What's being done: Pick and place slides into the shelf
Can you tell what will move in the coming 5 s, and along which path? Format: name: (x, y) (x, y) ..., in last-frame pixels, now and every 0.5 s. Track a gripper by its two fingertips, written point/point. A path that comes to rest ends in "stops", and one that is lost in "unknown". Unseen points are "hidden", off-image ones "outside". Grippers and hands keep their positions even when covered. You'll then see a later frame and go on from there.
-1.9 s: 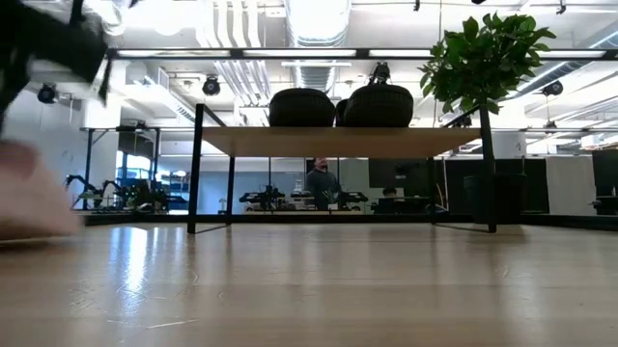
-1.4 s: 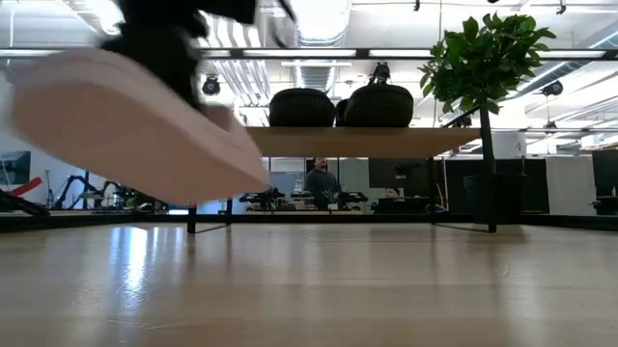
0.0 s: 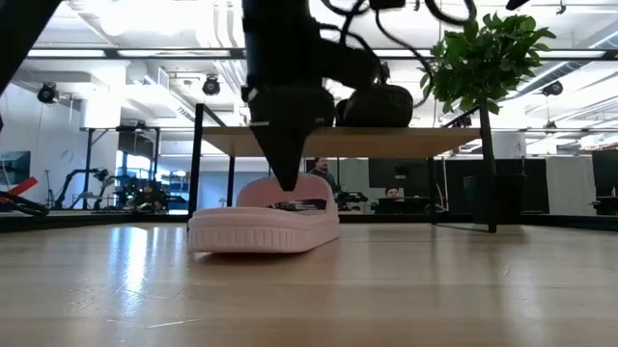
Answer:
pink slide sandal: hidden hidden hidden hidden hidden hidden hidden hidden (476, 175) (460, 175) (439, 208)
robot's left gripper: (283, 177)/(286, 190) (275, 78)/(276, 76) (219, 12)/outside (158, 64)/(147, 55) (128, 85)/(108, 81) (131, 74)/(114, 68) (126, 78)/(118, 71) (101, 126)/(105, 119) (110, 125)/(113, 117) (105, 145)/(108, 137) (106, 144)/(108, 136)
robot's right gripper: outside/(510, 10) outside/(536, 5) outside outside outside outside outside (554, 171)/(554, 171) (424, 178)/(425, 178) (416, 197)/(418, 191) (403, 205)/(410, 194)

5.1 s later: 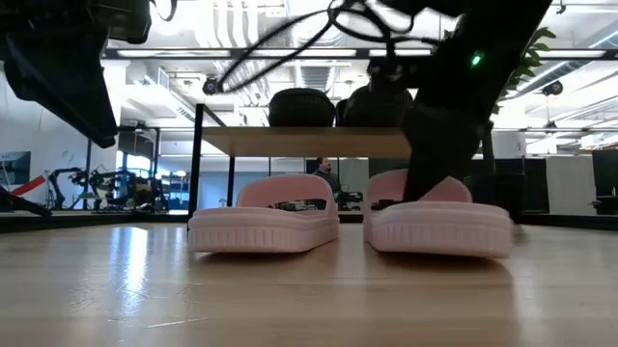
pink slide sandal: (265, 216) (265, 216) (265, 216) (265, 216) (265, 216) (265, 216) (265, 216) (265, 216) (260, 216) (260, 216) (302, 216)
pink slide sandal: (435, 216) (430, 219) (423, 222) (423, 222) (423, 222) (423, 222) (404, 220) (380, 219) (362, 216) (362, 216) (409, 216)
robot's left gripper: (107, 141)/(110, 132) (112, 138)/(115, 127) (111, 135)/(114, 123) (89, 164)/(90, 147) (112, 201)/(116, 194) (141, 222)/(143, 220) (159, 218)/(160, 216) (168, 216)/(169, 215) (158, 226)/(159, 225) (205, 225)/(207, 224) (250, 211)/(252, 210)
robot's right gripper: (408, 204)/(415, 194) (424, 201)/(427, 195) (423, 153)/(424, 158) (572, 101)/(571, 106) (516, 131)/(516, 131) (514, 220)/(514, 220) (540, 295)/(540, 295) (450, 250)/(450, 250) (466, 212)/(466, 212) (502, 182)/(502, 182) (502, 182)/(502, 182)

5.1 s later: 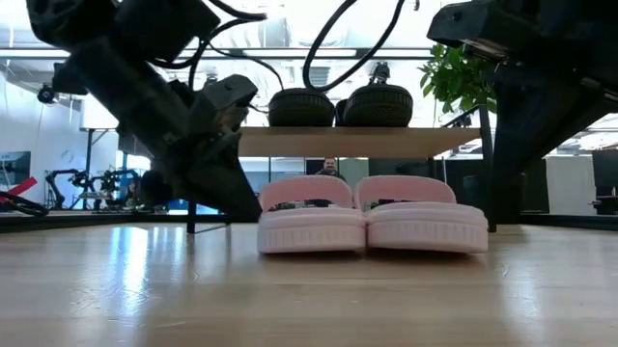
pink slide sandal: (310, 216) (312, 216) (312, 216) (312, 216) (312, 216) (312, 216) (312, 216) (312, 216) (311, 216) (305, 215) (296, 213)
pink slide sandal: (418, 216) (419, 216) (405, 212) (391, 209) (377, 205) (377, 211) stops
robot's left gripper: (256, 218)/(257, 217) (207, 149)/(208, 147) (178, 149)/(178, 147) (172, 156)/(172, 155) (170, 158)/(171, 157) (166, 156)/(166, 154) (181, 111)/(181, 108) (330, 108)/(333, 103) (319, 209)/(323, 206) (324, 219)/(327, 218) (317, 208)/(320, 208)
robot's right gripper: (502, 182)/(502, 182) (558, 202)/(558, 202) (475, 249)/(475, 249) (449, 245)/(449, 245) (405, 219)/(405, 219) (413, 207)/(413, 207) (439, 167)/(439, 167) (483, 135)/(483, 135) (505, 113)/(505, 113) (515, 129)/(515, 129) (521, 136)/(521, 136)

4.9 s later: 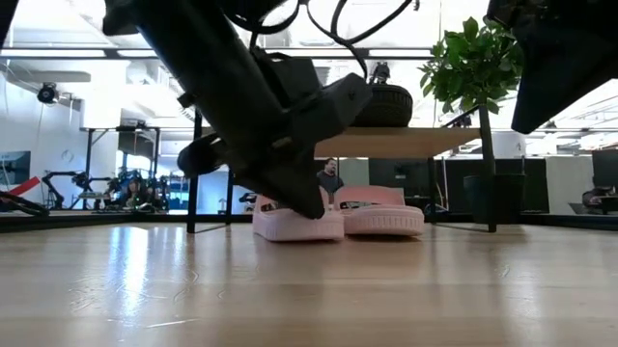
pink slide sandal: (296, 213) (295, 213) (295, 213) (295, 213) (299, 213) (305, 212) (311, 212) stops
robot's left gripper: (316, 215)/(319, 215) (321, 188)/(324, 188) (204, 155)/(207, 153) (219, 188)/(221, 186) (233, 207)/(235, 205) (251, 218)/(253, 217) (267, 218)/(269, 216) (272, 191)/(274, 190) (244, 128)/(247, 125) (256, 188)/(258, 186) (259, 183)/(261, 180)
robot's right gripper: (520, 136)/(520, 136) (521, 139)/(521, 139) (515, 137)/(515, 137) (512, 136)/(512, 136) (513, 136)/(513, 136) (514, 138)/(514, 138) (521, 139)/(521, 139) (534, 139)/(534, 139) (485, 195)/(485, 195) (433, 208)/(433, 208) (422, 241)/(422, 241)

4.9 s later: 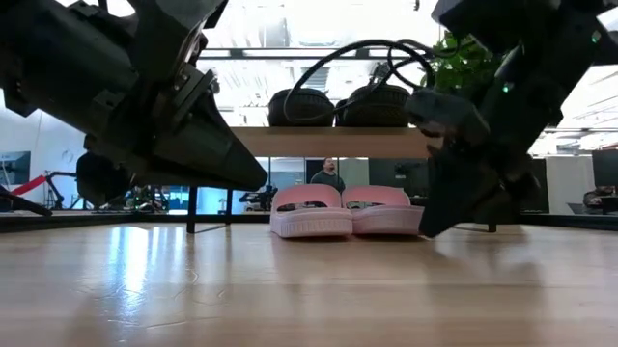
robot's left gripper: (259, 183)/(261, 181) (261, 183)/(263, 181) (309, 185)/(311, 184) (341, 205)/(343, 204) (333, 231)/(335, 231) (327, 218)/(329, 218) (229, 117)/(231, 116) (206, 99)/(208, 97) (205, 99)/(207, 97) (220, 72)/(222, 69) outside
robot's right gripper: (425, 237)/(425, 237) (400, 232)/(400, 232) (413, 175)/(413, 175) (477, 135)/(477, 135) (480, 139)/(480, 139) (478, 141)/(478, 141) (418, 195)/(418, 195) (391, 232)/(391, 232) (384, 219)/(384, 219) (388, 128)/(388, 128) outside

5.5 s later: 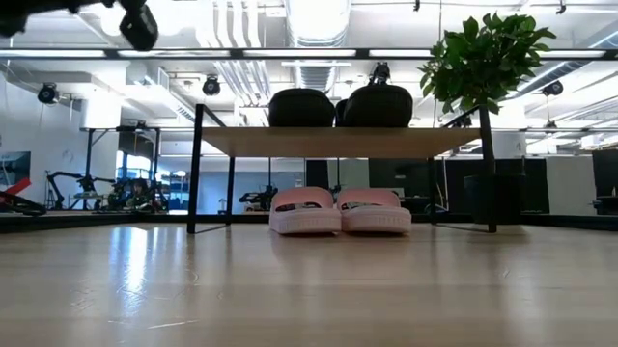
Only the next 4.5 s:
robot's left gripper: outside outside (131, 6)/(129, 3) (136, 29)/(135, 27) (133, 66)/(132, 64) (138, 76)/(138, 76) (159, 99)/(159, 99) stops
robot's right gripper: outside outside (484, 3)/(484, 3) (503, 37)/(503, 37) (500, 60)/(500, 60) (493, 66)/(493, 66) (493, 66)/(493, 66) (493, 66)/(493, 66) (494, 72)/(494, 72) (494, 73)/(494, 73)

